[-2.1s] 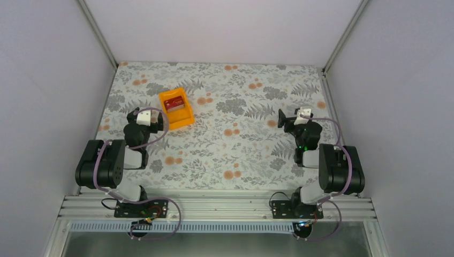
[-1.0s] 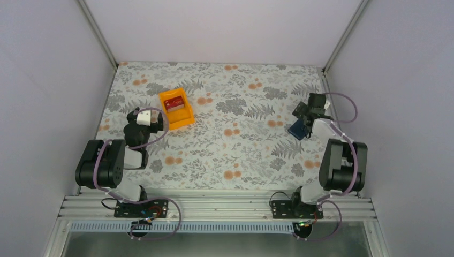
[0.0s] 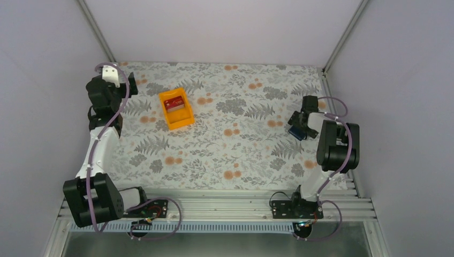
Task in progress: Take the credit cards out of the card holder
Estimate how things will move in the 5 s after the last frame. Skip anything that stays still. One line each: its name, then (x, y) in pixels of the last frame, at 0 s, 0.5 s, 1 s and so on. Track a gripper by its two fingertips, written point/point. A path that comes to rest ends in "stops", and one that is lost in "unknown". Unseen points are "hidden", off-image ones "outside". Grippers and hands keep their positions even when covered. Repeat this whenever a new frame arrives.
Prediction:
blue card holder: (299, 129) (295, 128) (294, 128) (293, 126) (285, 124) (212, 92) (166, 79) (163, 86) (161, 89) (158, 89) (160, 92)
robot's left gripper: (106, 74)/(132, 74) (107, 77)/(134, 77) (106, 75)/(133, 76) (106, 75)/(133, 76) (107, 74)/(134, 75) (129, 66)/(151, 75) (143, 69)/(159, 82) (153, 77)/(159, 83) (154, 81)/(156, 83) (149, 81)/(152, 82) (150, 80)/(153, 81)
robot's right gripper: (294, 121)/(311, 131) (288, 120)/(306, 129) (292, 118)/(310, 129) (287, 123)/(304, 134) (281, 119)/(293, 125) (206, 87)/(218, 85) (162, 91)/(174, 79) (158, 98)/(169, 84) (168, 103)/(186, 82) (158, 90)/(171, 79) (162, 88)/(169, 83)

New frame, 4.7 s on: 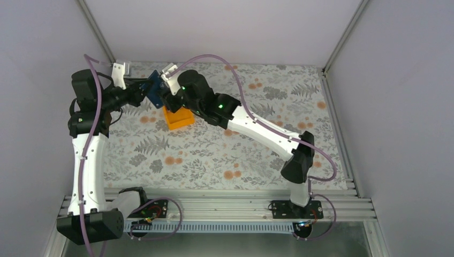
blue card holder: (157, 89) (162, 95) (166, 102) (170, 125) (172, 139) (172, 130) (173, 119) (174, 117) (175, 115) (176, 114) (181, 112)
robot's left gripper: (149, 80)/(152, 81) (153, 82)/(155, 83) (159, 91)/(162, 94) (161, 107)/(163, 111) (166, 135)/(168, 140) (166, 120)/(166, 125) (166, 110)/(167, 115) (166, 106)/(167, 111) (167, 104)/(167, 109) (169, 103)/(169, 107) (173, 98)/(173, 105)
robot's right gripper: (156, 92)/(167, 83) (167, 88)/(167, 87) (227, 70)/(232, 67) (199, 113)/(204, 90) (191, 136)/(188, 116) (185, 122)/(183, 106) (186, 116)/(186, 102) (189, 104)/(188, 90) (184, 109)/(183, 95) (184, 115)/(181, 99) (182, 113)/(182, 111)

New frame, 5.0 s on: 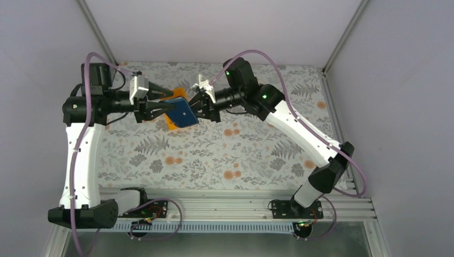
blue card holder: (182, 112) (191, 84) (180, 88) (178, 89) (176, 86) (174, 83) (170, 87) (166, 80) (165, 80) (167, 79) (179, 79)
red VIP credit card: hidden hidden hidden hidden hidden hidden hidden hidden hidden (166, 77) (184, 77)
robot's left gripper: (173, 93)/(174, 106) (161, 71)/(177, 89) (167, 72)/(184, 82) (165, 71)/(182, 82) (159, 76)/(176, 88) (171, 89)/(176, 94) (173, 92)/(174, 93) (165, 84)/(166, 85) (163, 83)/(164, 84) (167, 85)/(168, 86) (166, 84)/(176, 95)
robot's right gripper: (183, 113)/(183, 110) (194, 87)/(197, 86) (182, 93)/(185, 92) (184, 93)/(187, 92) (191, 85)/(194, 83) (185, 89)/(187, 87) (192, 100)/(199, 80) (164, 92)/(185, 72) (156, 86)/(173, 73) (170, 76)/(183, 68) (186, 77)/(188, 75)

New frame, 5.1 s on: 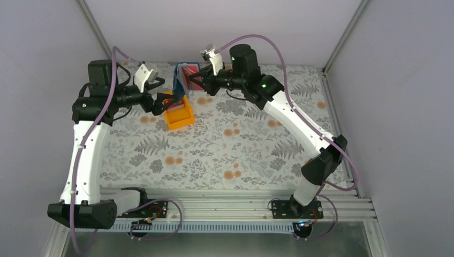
blue card holder: (186, 80) (187, 77) (179, 79) (181, 81) (184, 84) (185, 88) (186, 92) (187, 96) (185, 94) (182, 90) (180, 88)
red VIP credit card: (192, 77) (194, 77) (189, 80) (185, 83) (186, 86) (187, 90) (189, 94) (190, 98) (190, 95) (189, 91) (188, 90)
robot's left gripper: (164, 81)/(178, 97) (169, 76)/(183, 91) (171, 70)/(185, 83) (174, 76)/(176, 78) (176, 82)/(177, 83) (176, 83)/(178, 85) (178, 87)/(179, 88) (180, 91)/(181, 93) (172, 84)/(181, 97) (169, 82)/(175, 91) (178, 86)/(181, 89)
robot's right gripper: (189, 77)/(191, 76) (187, 77)/(189, 76) (181, 80)/(183, 79) (182, 81)/(183, 80) (192, 96)/(201, 74) (189, 93)/(201, 74) (187, 98)/(194, 77) (191, 94)/(192, 88) (199, 85)/(200, 83) (194, 85)/(197, 83) (186, 85)/(188, 83)

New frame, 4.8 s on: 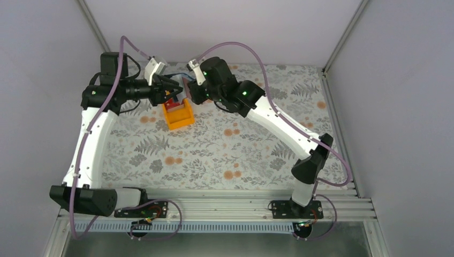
blue card holder: (179, 87) (181, 91) (183, 95) (182, 95) (181, 91) (183, 87) (183, 89) (185, 93) (187, 93) stops
red VIP credit card: (188, 89) (188, 93) (188, 97) (187, 98) (189, 95) (191, 90) (191, 92) (192, 96) (194, 96) stops
robot's left gripper: (178, 84)/(182, 89) (177, 89)/(179, 92) (178, 90)/(181, 95) (177, 90)/(180, 98) (179, 92)/(181, 100) (183, 88)/(184, 90) (182, 92)/(182, 93) (182, 95)/(182, 96) (183, 99)/(183, 99) (188, 94)/(189, 97) (189, 95)/(189, 95)
robot's right gripper: (189, 84)/(191, 83) (193, 91)/(194, 89) (189, 92)/(190, 90) (188, 93)/(188, 90) (192, 90)/(193, 88) (191, 86)/(192, 83) (191, 89)/(192, 85) (194, 94)/(194, 89) (197, 93)/(197, 91) (198, 91)/(198, 88) (200, 98)/(201, 88)

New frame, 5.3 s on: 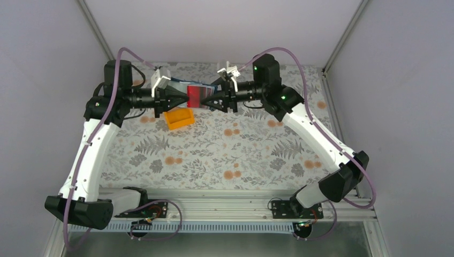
blue card holder: (192, 94) (193, 96) (193, 97) (191, 95) (190, 94) (192, 94) (201, 92) (209, 107) (214, 134) (218, 132) (220, 125)
red VIP credit card: (198, 97) (197, 99) (197, 99) (195, 97) (194, 97) (191, 96) (184, 91) (181, 91) (182, 96) (189, 91) (193, 91)
robot's left gripper: (188, 97)/(188, 98) (188, 99)/(188, 100) (187, 99)/(187, 100) (184, 97)/(185, 97) (185, 96)/(185, 97) (180, 95)/(180, 96) (179, 94)/(179, 95) (171, 91)/(171, 92) (178, 96)/(178, 96) (184, 90)/(184, 91) (187, 97)/(187, 97)
robot's right gripper: (202, 102)/(202, 92) (206, 100)/(206, 97) (207, 101)/(208, 98) (210, 100)/(211, 95) (205, 97)/(205, 95) (210, 95)/(210, 94) (214, 96)/(214, 94) (223, 104)/(223, 103) (225, 133)/(226, 133) (231, 129)/(232, 129) (232, 122)/(233, 122)

